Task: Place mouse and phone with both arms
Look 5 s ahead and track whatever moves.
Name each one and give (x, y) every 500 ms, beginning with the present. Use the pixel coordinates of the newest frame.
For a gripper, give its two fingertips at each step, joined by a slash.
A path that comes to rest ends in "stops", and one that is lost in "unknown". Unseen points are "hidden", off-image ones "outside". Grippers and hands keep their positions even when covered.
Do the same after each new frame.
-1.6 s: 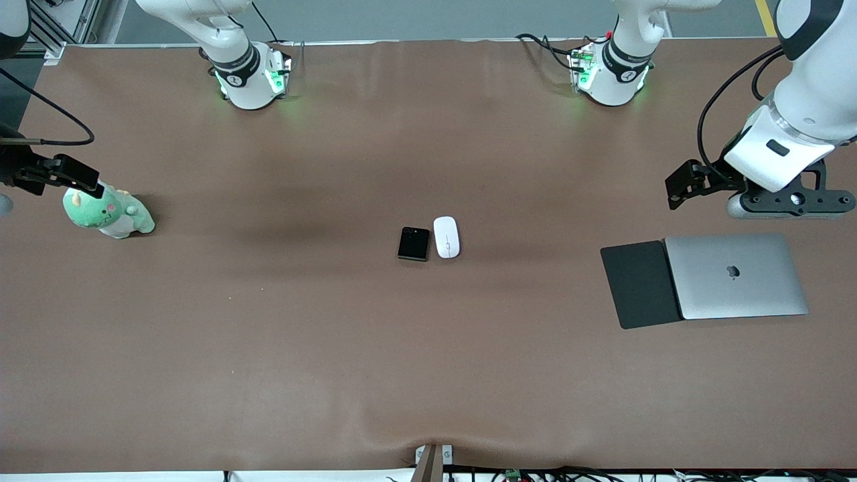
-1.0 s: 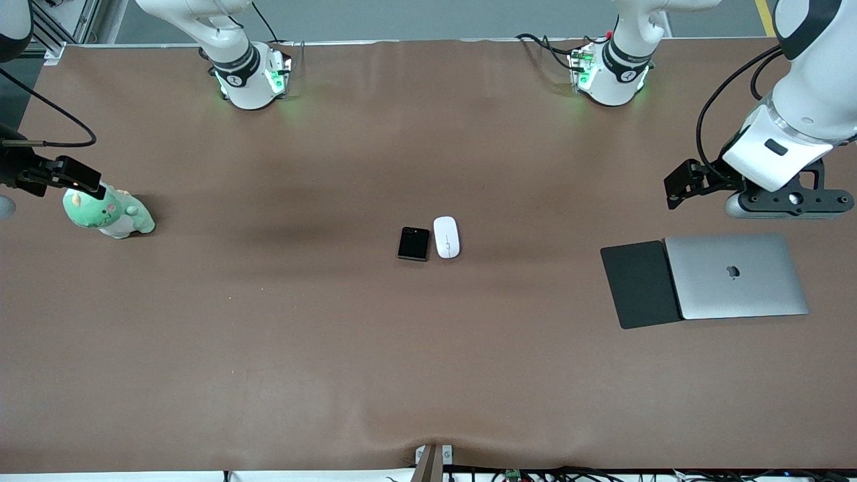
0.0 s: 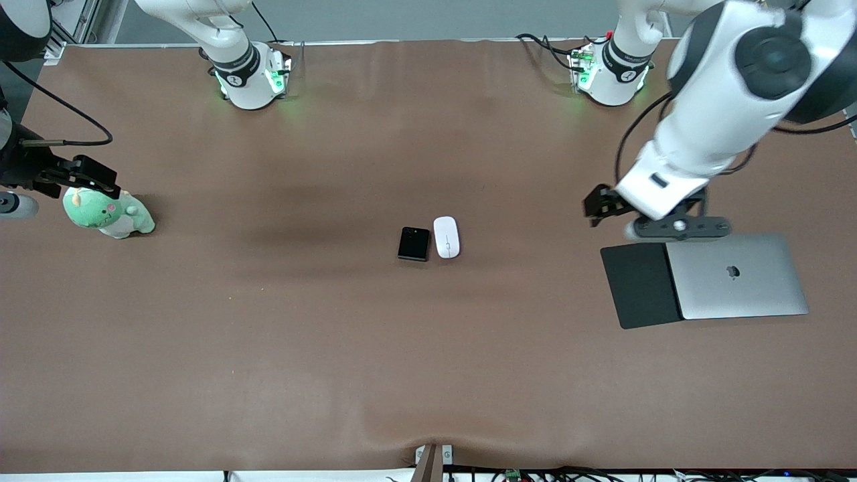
black phone: (414, 244) (414, 244) (414, 244) (414, 244) (414, 244) (414, 244) (414, 244) (414, 244) (414, 244) (399, 255) (341, 278)
robot's left gripper: (597, 222)/(648, 222) (522, 242)/(567, 239) (465, 251)/(505, 247) (454, 258)/(492, 254) (452, 259)/(490, 255) (449, 260)/(486, 256) stops
robot's right gripper: (62, 193)/(116, 194) (159, 207)/(209, 196) (325, 252)/(365, 247) (376, 253)/(410, 248) (382, 248)/(416, 243) (392, 240)/(425, 235) (397, 240)/(430, 237) (398, 240)/(431, 237) (402, 239)/(431, 236) (395, 246)/(423, 244) (336, 270)/(367, 270)

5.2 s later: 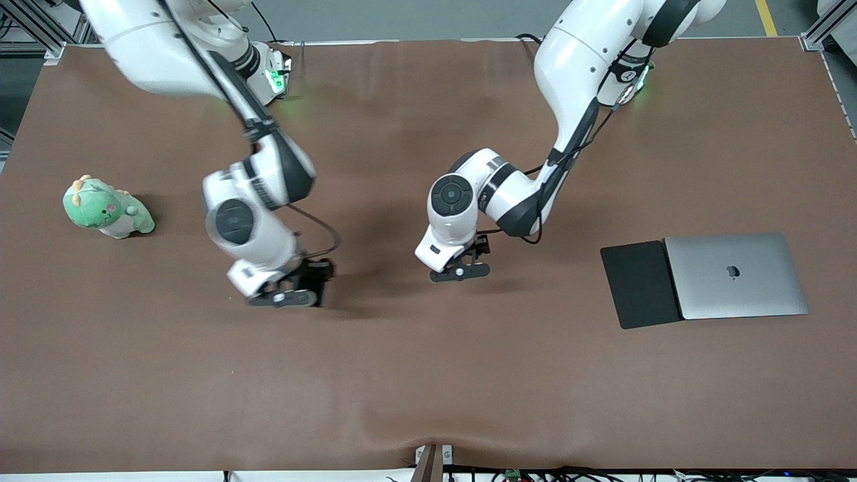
black phone: (307, 289) (251, 292) (196, 295) (150, 295) (159, 278) (166, 264) (172, 249) (178, 237) stops
robot's left gripper: (437, 260)/(473, 255) (429, 257)/(462, 249) (426, 253)/(459, 245) (427, 252)/(460, 244) (431, 249)/(463, 240) (431, 247)/(460, 239) (436, 242)/(456, 237) (452, 237)/(473, 231) (516, 245)/(540, 240) (586, 262)/(611, 258) (632, 272)/(657, 269)
robot's right gripper: (293, 279)/(325, 277) (203, 289)/(236, 284) (153, 292)/(185, 284) (134, 291)/(165, 281) (146, 273)/(175, 265) (154, 253)/(181, 245) (163, 241)/(189, 232) (166, 231)/(191, 223) stops

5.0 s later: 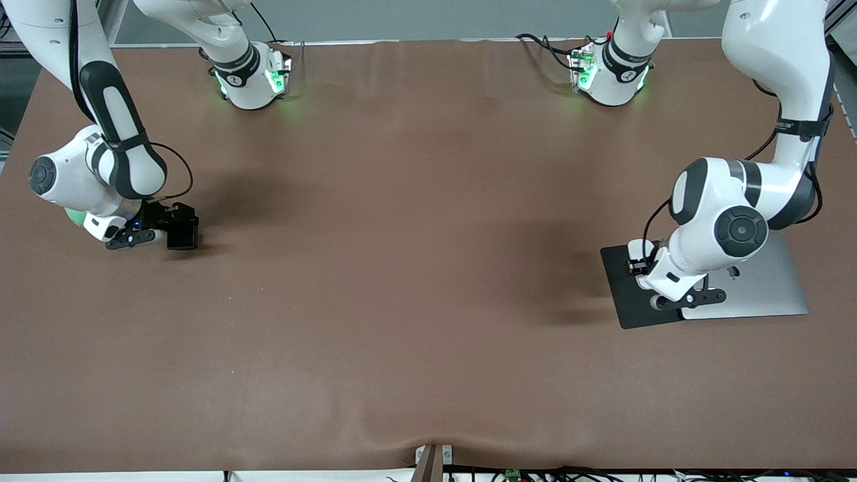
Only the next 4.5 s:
white computer mouse: (644, 261) (639, 275) (643, 281) stops
robot's left gripper: (632, 272)/(657, 269) (627, 284)/(650, 281) (636, 290)/(658, 286) (634, 291)/(655, 287) (630, 292)/(665, 287) (642, 288)/(682, 284) (640, 243)/(689, 241) (666, 201)/(721, 200) (655, 174)/(711, 175) (649, 180)/(704, 181)
robot's right gripper: (171, 227)/(196, 221) (173, 227)/(198, 221) (170, 227)/(199, 220) (163, 241)/(192, 232) (142, 267)/(179, 256) (151, 269)/(199, 263) (95, 222)/(150, 226) (33, 174)/(91, 183) (55, 189)/(108, 196) (54, 182)/(107, 186)

